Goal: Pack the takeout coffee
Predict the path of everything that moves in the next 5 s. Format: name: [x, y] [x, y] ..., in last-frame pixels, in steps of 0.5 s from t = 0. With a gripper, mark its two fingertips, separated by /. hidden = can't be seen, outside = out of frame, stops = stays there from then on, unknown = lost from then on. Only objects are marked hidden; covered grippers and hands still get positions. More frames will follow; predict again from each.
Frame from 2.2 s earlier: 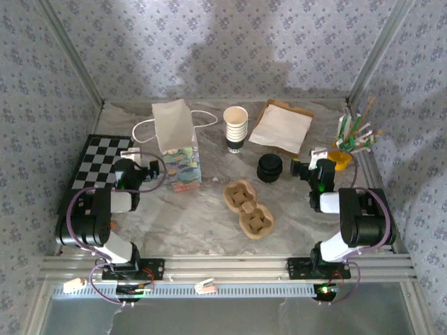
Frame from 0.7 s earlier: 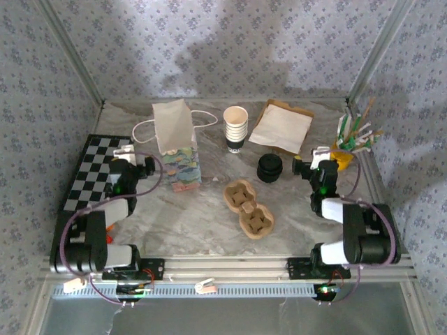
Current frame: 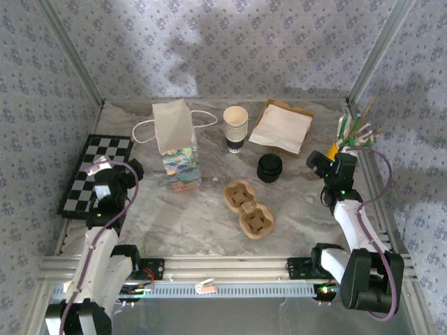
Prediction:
paper coffee cup: [235, 121] [235, 121] [235, 121] [235, 121] [235, 121] [235, 121] [234, 121] [236, 114] [250, 110] [267, 155] [276, 186]
robot's left gripper: [110, 177]/[131, 162] [138, 188]/[161, 180] [170, 184]/[191, 185] [165, 170]/[184, 170] [161, 167]/[180, 166] [157, 168]/[177, 165] [158, 169]/[178, 167] [159, 165]/[180, 163] [167, 168]/[188, 168] [182, 177]/[203, 177] [185, 177]/[206, 177]
robot's right gripper: [316, 155]/[337, 168] [291, 151]/[315, 160] [258, 132]/[280, 135] [245, 118]/[260, 120] [242, 114]/[252, 116] [242, 115]/[249, 116] [245, 115]/[247, 115] [246, 108]/[247, 108] [271, 104]/[272, 104] [296, 157]/[296, 157] [287, 184]/[288, 184]

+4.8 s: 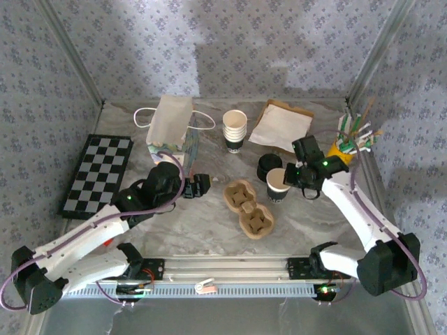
black cup lid: [270, 163] [270, 163] [270, 163] [270, 163] [270, 163] [270, 163] [274, 159] [278, 167] [277, 183] [273, 186] [273, 187]
robot's left gripper: [185, 177]/[206, 177] [185, 176]/[206, 176] [186, 176]/[208, 176] [192, 171]/[215, 171] [192, 171]/[215, 170] [193, 170]/[216, 170] [194, 170]/[217, 170] [203, 174]/[225, 173] [208, 175]/[229, 173] stops
robot's right gripper: [291, 179]/[292, 179] [284, 184]/[286, 184] [277, 168]/[294, 171] [264, 162]/[288, 164] [261, 161]/[282, 163] [261, 161]/[280, 162] [265, 156]/[283, 158] [273, 161]/[293, 163] [270, 185]/[290, 185] [266, 186]/[286, 186] [266, 185]/[286, 185]

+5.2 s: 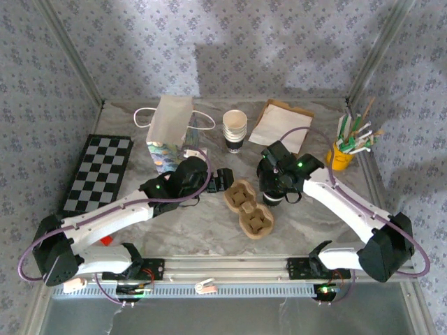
robot's left gripper: [208, 175]/[229, 173] [208, 176]/[229, 174] [210, 176]/[231, 174] [234, 175]/[249, 175] [259, 176]/[270, 177] [262, 181]/[272, 183] [263, 183]/[272, 184] [263, 183]/[271, 184] [263, 182]/[273, 184] [259, 174]/[271, 176] [259, 180]/[269, 181]
robot's right gripper: [266, 184]/[286, 185] [265, 186]/[286, 187] [264, 185]/[290, 187] [279, 181]/[294, 185] [280, 189]/[289, 192] [281, 191]/[287, 194] [280, 193]/[286, 196] [279, 193]/[287, 196] [277, 193]/[288, 197] [280, 192]/[290, 197] [282, 189]/[290, 194]

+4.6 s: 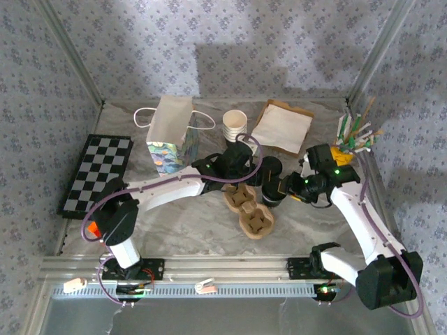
robot's left gripper: [256, 173]/[267, 175] [260, 180]/[270, 181] [261, 183]/[267, 183] [262, 185]/[265, 185] [262, 186]/[264, 186] [262, 185]/[265, 185] [264, 182]/[269, 183] stops
robot's right gripper: [281, 190]/[291, 195] [282, 190]/[289, 193] [283, 190]/[287, 192] [282, 191]/[286, 192] [281, 191]/[285, 192] [281, 191]/[288, 194] [281, 178]/[289, 183] [281, 176]/[288, 179] [280, 179]/[286, 182] [280, 184]/[284, 186] [281, 187]/[286, 190]

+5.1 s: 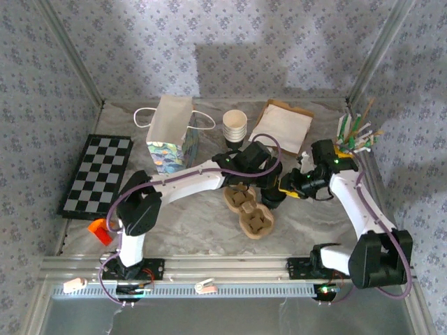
robot's left gripper: [264, 178]/[271, 180] [265, 179]/[270, 180] [266, 179]/[270, 180] [270, 176]/[275, 177] [269, 167]/[275, 169] [254, 161]/[261, 163] [247, 166]/[255, 167] [229, 162]/[239, 163] [191, 174]/[202, 175] [181, 178]/[193, 178] [180, 179]/[192, 179]
robot's right gripper: [280, 189]/[286, 192] [279, 195]/[285, 197] [279, 195]/[284, 197] [278, 193]/[285, 195] [279, 183]/[287, 186] [277, 174]/[285, 177] [276, 176]/[285, 179] [268, 178]/[283, 177] [241, 205]/[257, 196] [241, 212]/[255, 203] [243, 211]/[253, 205]

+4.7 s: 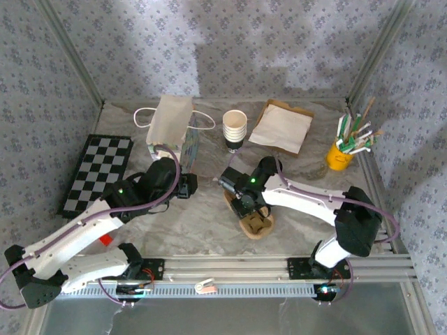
colorful paper bag: [173, 140] [173, 140] [173, 140] [173, 140] [173, 140] [173, 140] [173, 140] [173, 140] [173, 140] [174, 140] [173, 151]
brown pulp cup carrier: [249, 208] [249, 206] [248, 204] [246, 197] [244, 198] [243, 199] [244, 195] [248, 187] [249, 181] [249, 178] [254, 176]
robot's left gripper: [181, 178]/[193, 178] [180, 178]/[192, 178] [178, 177]/[190, 177] [173, 177]/[186, 176] [172, 177]/[185, 177] [172, 177]/[184, 176] [172, 177]/[184, 176] [146, 142]/[161, 140] [146, 124]/[160, 123] [152, 129]/[156, 129] [152, 143]/[152, 143]
robot's right gripper: [242, 211]/[254, 204] [245, 210]/[253, 205] [244, 202]/[251, 198] [241, 197]/[249, 194] [238, 198]/[249, 195] [237, 200]/[249, 196] [239, 198]/[247, 196] [243, 187]/[251, 185] [244, 182]/[253, 180] [242, 180]/[251, 178] [247, 178]/[256, 177]

